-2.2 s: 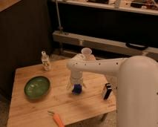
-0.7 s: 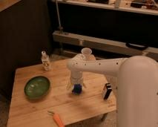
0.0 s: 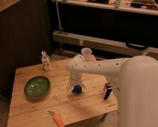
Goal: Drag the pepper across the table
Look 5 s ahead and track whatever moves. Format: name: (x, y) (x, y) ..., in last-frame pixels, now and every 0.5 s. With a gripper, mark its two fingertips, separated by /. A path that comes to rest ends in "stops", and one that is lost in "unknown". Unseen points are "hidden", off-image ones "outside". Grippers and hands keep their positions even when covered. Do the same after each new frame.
orange toy pepper: (58, 120) (58, 120) (58, 120) (58, 120) (58, 120) (58, 120) (59, 120) (59, 120) (59, 119) (59, 117) (58, 114)
robot's right gripper: (83, 88)/(67, 91) (78, 97)/(61, 104) (69, 107)/(52, 119) (66, 109)/(49, 123) (64, 111)/(48, 126) (62, 113)/(49, 125) (59, 116)/(52, 122) (59, 115)/(52, 121) (58, 113)/(51, 119) (58, 112)/(51, 119) (58, 107)/(51, 113)

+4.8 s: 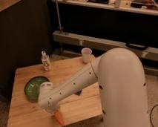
orange toy pepper: (58, 116) (58, 112) (58, 108) (58, 104) (57, 99) (57, 95) (57, 92) (58, 91) (58, 90) (62, 88) (65, 85)
robot's right gripper: (57, 109)/(51, 115) (58, 105)/(51, 110) (58, 102)/(51, 106) (58, 98)/(51, 102) (58, 93)/(51, 97) (57, 89)/(51, 93) (58, 87)/(52, 90) (59, 86)/(53, 89) (60, 85)/(53, 88) (67, 79)/(60, 81) (66, 79)/(60, 82)

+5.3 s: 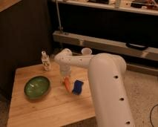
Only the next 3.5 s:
orange toy pepper: (67, 84) (68, 84) (69, 83) (70, 83) (71, 83) (73, 82) (74, 82) (75, 82)
robot's right gripper: (69, 79)/(63, 81) (70, 79)/(64, 80) (71, 78)/(64, 80) (72, 78)/(66, 80) (74, 78)/(68, 79) (75, 78)/(69, 79) (76, 78)/(70, 79) (77, 77)/(71, 79)

